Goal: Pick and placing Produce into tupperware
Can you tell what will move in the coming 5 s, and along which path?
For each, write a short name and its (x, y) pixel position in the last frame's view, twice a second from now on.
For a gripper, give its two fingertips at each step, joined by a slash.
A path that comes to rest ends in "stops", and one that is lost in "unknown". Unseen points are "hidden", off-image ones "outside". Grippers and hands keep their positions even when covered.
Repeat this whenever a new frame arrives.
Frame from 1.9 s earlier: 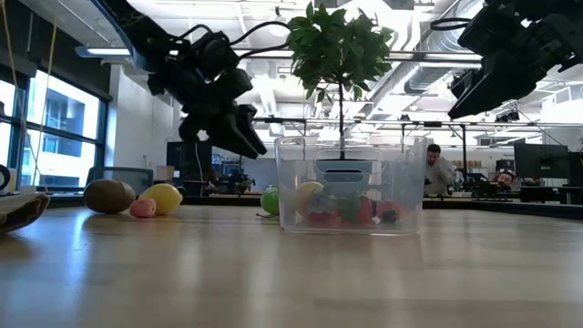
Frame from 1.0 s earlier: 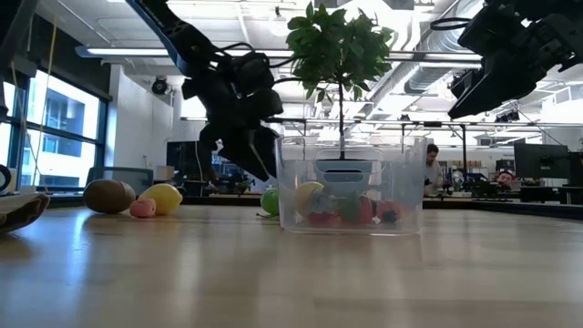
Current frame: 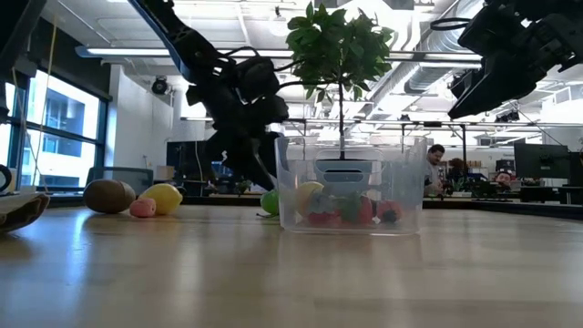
round green fruit: (273, 201) (273, 201) (273, 201) (273, 201) (273, 201) (273, 201) (267, 185) (253, 159) (242, 126) (254, 79) (296, 45)
robot's left gripper: (289, 184)/(271, 189) (289, 196)/(272, 200) (286, 201)/(269, 205) (285, 203)/(269, 207) (285, 203)/(274, 206) (285, 203)/(274, 206) (278, 189)/(267, 190) (256, 164)/(245, 162) (248, 134)/(234, 128) (260, 80)/(244, 67) (301, 42)/(295, 34)

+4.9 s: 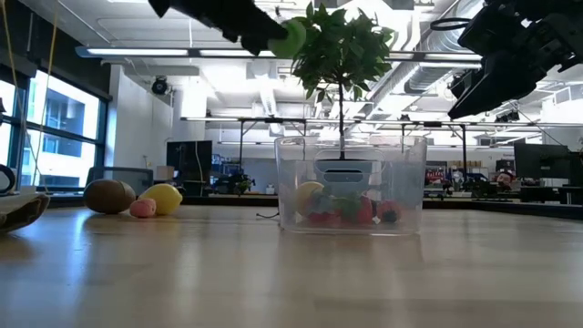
round green fruit: (287, 38) (330, 73) (351, 132) (344, 159) (341, 165) (343, 177) (351, 198) stops
robot's left gripper: (295, 45)/(287, 35) (336, 77)/(331, 70) (359, 137)/(349, 137) (348, 163)/(335, 164) (343, 170)/(332, 172) (343, 171)/(331, 173) (345, 170)/(329, 173) (345, 168)/(331, 170) (333, 145)/(318, 138) (303, 115)/(290, 104) (267, 105)/(256, 98)

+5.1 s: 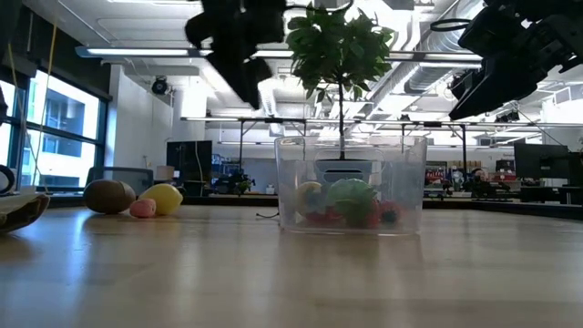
robot's left gripper: (255, 108)/(245, 101) (189, 118)/(190, 115) (174, 138)/(182, 134) (166, 167)/(176, 164) (166, 171)/(175, 167) (153, 182)/(165, 180) (165, 184)/(176, 181) (165, 184)/(174, 182) (167, 184)/(174, 182) (165, 185)/(173, 182) (155, 185)/(170, 181)

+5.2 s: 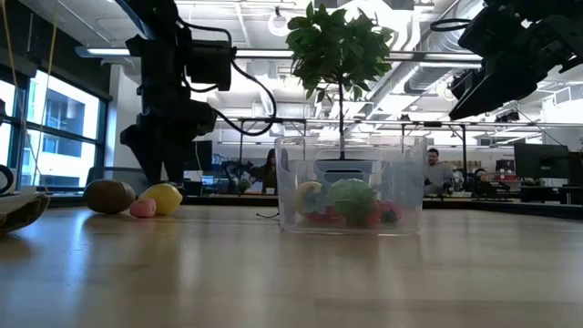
yellow lemon: (160, 200) (160, 200) (160, 200) (160, 200) (160, 200) (160, 200) (163, 200) (182, 197) (189, 195) (183, 196) (169, 197)
robot's left gripper: (155, 186)/(172, 182) (152, 205)/(170, 203) (154, 207)/(171, 205) (155, 206)/(169, 205) (153, 206)/(168, 205) (154, 206)/(168, 205) (158, 206)/(171, 205) (183, 182)/(195, 181) (228, 116)/(234, 114) (220, 121)/(223, 119) (207, 127)/(210, 126)

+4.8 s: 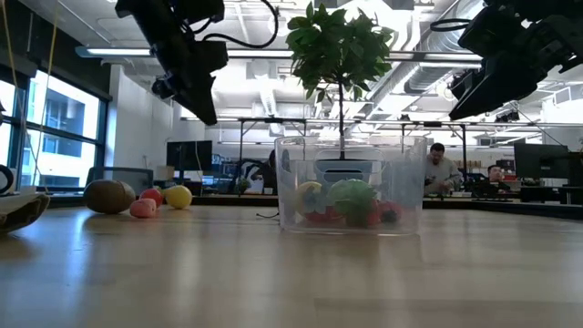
yellow lemon: (179, 197) (156, 197) (151, 197) (151, 197) (150, 197) (152, 197) (158, 197) (162, 197) stops
small red apple: (151, 199) (138, 199) (133, 199) stops
robot's left gripper: (211, 125)/(214, 124) (201, 134)/(205, 133) (187, 138)/(192, 138) (155, 143)/(161, 144) (154, 167)/(160, 167) (143, 167)/(159, 168) (149, 184)/(172, 186) (151, 202)/(173, 204) stops

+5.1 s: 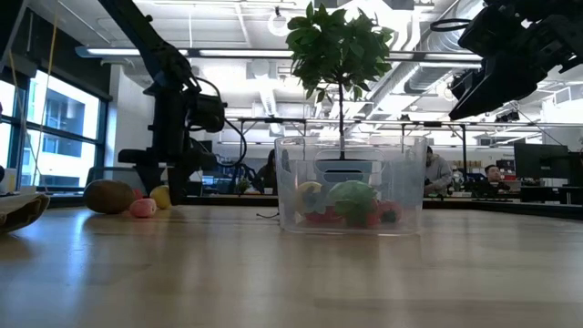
yellow lemon: (163, 197) (166, 189) (169, 175) (192, 102) (227, 55) (288, 77) (339, 109) (350, 164) (350, 169) (366, 191) (372, 200)
robot's left gripper: (155, 203)/(171, 205) (154, 203)/(170, 205) (163, 182)/(179, 182) (192, 112)/(204, 108) (234, 62)/(238, 54) (295, 57)/(294, 43) (347, 120)/(347, 113) (353, 172)/(355, 169) (353, 171)/(356, 167) (355, 170)/(358, 165) (347, 155)/(346, 145)

